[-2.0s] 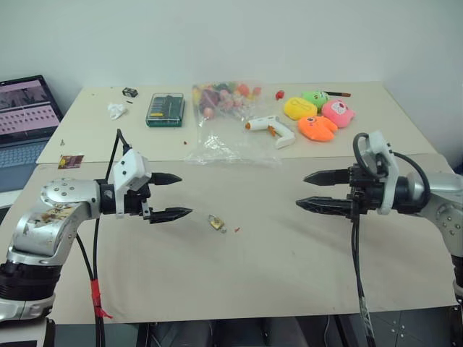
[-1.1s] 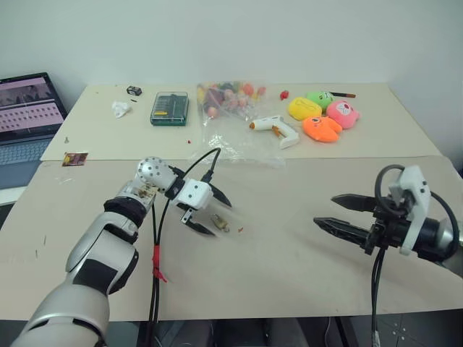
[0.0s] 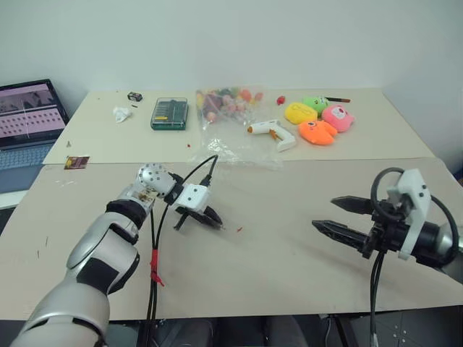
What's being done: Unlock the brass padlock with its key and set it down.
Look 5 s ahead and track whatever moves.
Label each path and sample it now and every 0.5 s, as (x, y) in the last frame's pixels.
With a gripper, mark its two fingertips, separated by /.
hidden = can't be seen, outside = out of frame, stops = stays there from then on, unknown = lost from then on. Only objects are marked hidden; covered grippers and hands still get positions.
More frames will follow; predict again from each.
brass padlock: (216, 221) (212, 220) (212, 219) (209, 218) (210, 219) (212, 219) (214, 219) (221, 220) (234, 219) (239, 224) (240, 226)
small metal key: (223, 228) (222, 222) (222, 217) (219, 218) (220, 219) (222, 219) (225, 220) (231, 223) (246, 218) (251, 224) (252, 227)
left gripper: (222, 223)/(220, 227) (220, 219)/(219, 224) (217, 215)/(222, 228) (213, 201)/(219, 222) (213, 203)/(217, 225) (213, 207)/(216, 229) (217, 212)/(220, 228) (223, 215)/(225, 227) (237, 212)/(237, 222) (242, 216)/(241, 226) (243, 218)/(242, 228)
right gripper: (331, 201)/(312, 222) (318, 197)/(301, 218) (318, 196)/(300, 217) (315, 197)/(298, 217) (312, 196)/(295, 216) (312, 195)/(295, 215) (312, 194)/(295, 213) (301, 193)/(286, 211) (263, 207)/(252, 229) (261, 219)/(255, 242) (255, 213)/(255, 215)

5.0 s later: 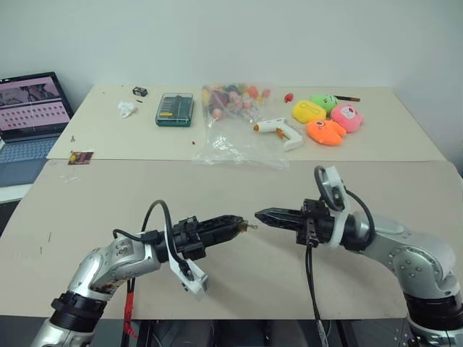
brass padlock: (240, 226) (242, 224) (243, 221) (244, 218) (246, 214) (249, 211) (250, 212) (250, 215) (251, 217) stops
small metal key: (252, 227) (254, 225) (255, 222) (256, 219) (258, 216) (260, 213) (262, 213) (262, 215) (263, 216) (264, 218) hidden
left gripper: (243, 218)/(242, 228) (245, 216)/(244, 226) (246, 214)/(245, 223) (248, 210)/(247, 219) (250, 207)/(249, 216) (253, 205)/(251, 213) (254, 205)/(252, 214) (254, 207)/(252, 219) (255, 209)/(253, 222) (256, 210)/(253, 225) (249, 207)/(249, 226)
right gripper: (255, 213)/(255, 215) (256, 214)/(255, 218) (259, 214)/(256, 221) (259, 214)/(257, 221) (258, 213)/(257, 217) (258, 211)/(257, 213) (259, 211)/(256, 218) (260, 212)/(254, 225) (258, 212)/(252, 227) (256, 213)/(248, 225) (255, 216)/(250, 222)

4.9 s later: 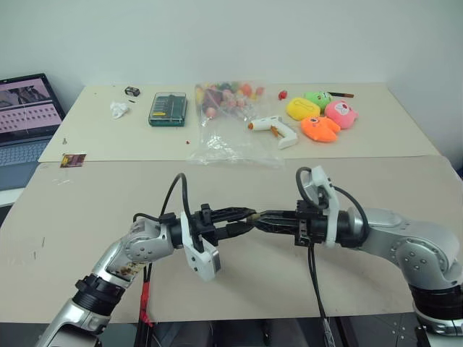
brass padlock: (251, 218) (251, 220) (249, 219) (250, 223) (256, 228) (260, 236) (265, 244) (273, 238) (256, 228) (248, 230) (244, 231)
left gripper: (256, 211)/(254, 226) (220, 192)/(231, 226) (232, 218)/(237, 228) (250, 226)/(254, 231) (255, 234)/(258, 238) (259, 232)/(259, 236) (262, 231)/(263, 234) (250, 220)/(257, 232) (224, 208)/(238, 239) (222, 208)/(239, 245) (200, 190)/(213, 223)
right gripper: (255, 215)/(250, 221) (256, 216)/(253, 224) (255, 215)/(252, 223) (257, 218)/(253, 228) (262, 224)/(257, 233) (266, 233)/(262, 242) (271, 241)/(266, 250) (280, 234)/(276, 244) (262, 225)/(259, 232) (254, 229)/(251, 233) (299, 221)/(302, 239)

